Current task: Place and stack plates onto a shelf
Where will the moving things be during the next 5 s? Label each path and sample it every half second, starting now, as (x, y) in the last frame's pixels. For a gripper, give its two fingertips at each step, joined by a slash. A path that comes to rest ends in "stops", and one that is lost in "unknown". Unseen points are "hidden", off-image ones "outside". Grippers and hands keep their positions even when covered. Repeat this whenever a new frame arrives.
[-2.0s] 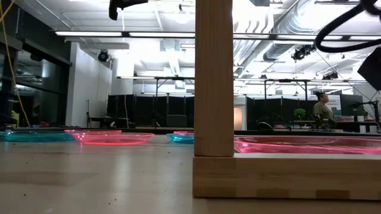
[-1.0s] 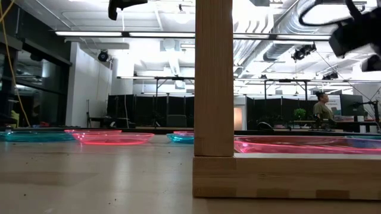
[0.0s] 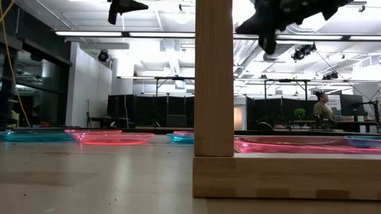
robot's left gripper: (149, 7)/outside (148, 8)/outside (149, 10)/outside (161, 22)/(165, 12) (162, 20)/(165, 11) (108, 89)/(109, 84) (96, 124)/(92, 121) (101, 127)/(97, 123) (101, 123)/(97, 119) (98, 124)/(89, 121) (96, 123)/(85, 120)
robot's right gripper: (237, 31)/(237, 31) (260, 21)/(260, 21) (271, 21)/(271, 21) (275, 23)/(275, 23) (272, 34)/(272, 34) (266, 45)/(266, 45) stops

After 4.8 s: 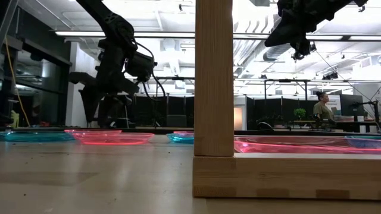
teal plastic plate: (37, 136) (37, 136) (37, 136) (36, 137) (36, 137) (38, 135) (53, 127) (94, 105) (134, 72) (174, 39) (205, 24)
pink plastic plate: (113, 139) (113, 139) (114, 139) (114, 139) (115, 139) (117, 139) (125, 139) stops
robot's left gripper: (98, 124)/(89, 121) (91, 124)/(80, 120) (81, 130)/(70, 125) (91, 131)/(80, 128) (78, 139)/(66, 135) (74, 136)/(73, 136) (86, 120)/(86, 120) (110, 95)/(110, 95) (134, 71)/(134, 71) (159, 41)/(159, 41) (184, 26)/(184, 26)
robot's right gripper: (266, 45)/(266, 45) (266, 45)/(266, 45) (266, 45)/(266, 45) (266, 45)/(266, 45) (266, 46)/(266, 46) (266, 46)/(266, 46) (266, 46)/(266, 46) (266, 46)/(266, 46) (266, 46)/(266, 46) (264, 21)/(264, 21) (238, 7)/(240, 16)

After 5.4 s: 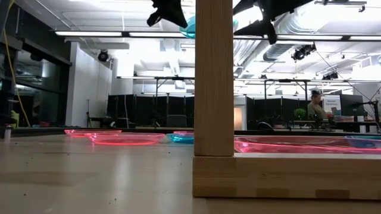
teal plastic plate: (208, 27) (209, 27) (220, 31) (231, 34) (314, 64) (380, 90) (377, 104) (373, 111) (369, 116) (366, 127) (366, 132)
robot's left gripper: (185, 27)/(185, 27) (186, 27)/(186, 27) (191, 21)/(193, 19) outside outside stops
robot's right gripper: (227, 19)/(234, 34) (228, 26)/(229, 28) (230, 26)/(230, 27) (252, 33)/(252, 33) (345, 37)/(345, 37) outside outside outside outside outside/(371, 108) (353, 74)/(342, 86)

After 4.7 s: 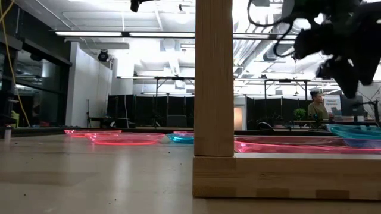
teal plastic plate: (366, 132) (366, 132) (366, 132) (366, 132) (366, 132) (366, 132) (369, 135) (374, 139) stops
robot's right gripper: (366, 85)/(353, 96) (335, 70)/(326, 83) (302, 71)/(299, 81) (297, 74)/(298, 79) (315, 96)/(315, 96) (315, 107)/(315, 107) (304, 118)/(304, 118) (330, 131)/(330, 131) (310, 101)/(310, 101) (278, 57)/(278, 57) (249, 65)/(250, 67)

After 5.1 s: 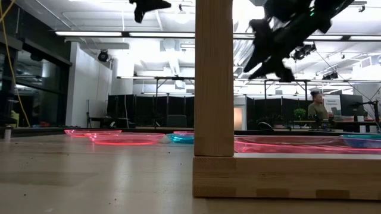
teal plastic plate: (201, 138) (201, 138) (201, 138) (201, 135) (222, 106) (297, 63) (353, 75) (380, 121) (376, 120) (373, 121) (374, 132)
robot's left gripper: (171, 6)/outside (172, 20)/(173, 12) (169, 26)/(170, 19) (169, 21)/(170, 14) outside outside stops
robot's right gripper: (245, 73)/(248, 78) (228, 127)/(243, 138) (221, 134)/(236, 144) (230, 140)/(231, 141) (241, 94)/(241, 94) (284, 57)/(284, 57) (368, 78)/(368, 78) (375, 103)/(375, 103) (372, 103)/(372, 103) (373, 103)/(373, 103) (374, 98)/(370, 106)

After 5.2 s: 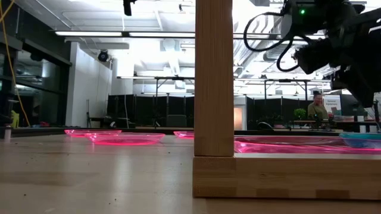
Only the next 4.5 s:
pink plastic plate: (200, 135) (200, 135) (200, 135) (200, 135) (200, 135) (200, 135) (200, 135) (220, 118) (244, 97) (269, 77)
robot's left gripper: outside outside outside outside (156, 2)/outside (152, 43)/(155, 36) (160, 41)/(163, 35) (160, 41)/(163, 34) (154, 2)/outside outside
robot's right gripper: (377, 92)/(370, 105) (295, 47)/(295, 67) (253, 34)/(260, 48) (251, 39)/(260, 51) (234, 49)/(244, 62) (226, 85)/(238, 96) (215, 127)/(225, 137) (217, 137)/(219, 139) (220, 98)/(220, 98) (275, 70)/(275, 70)

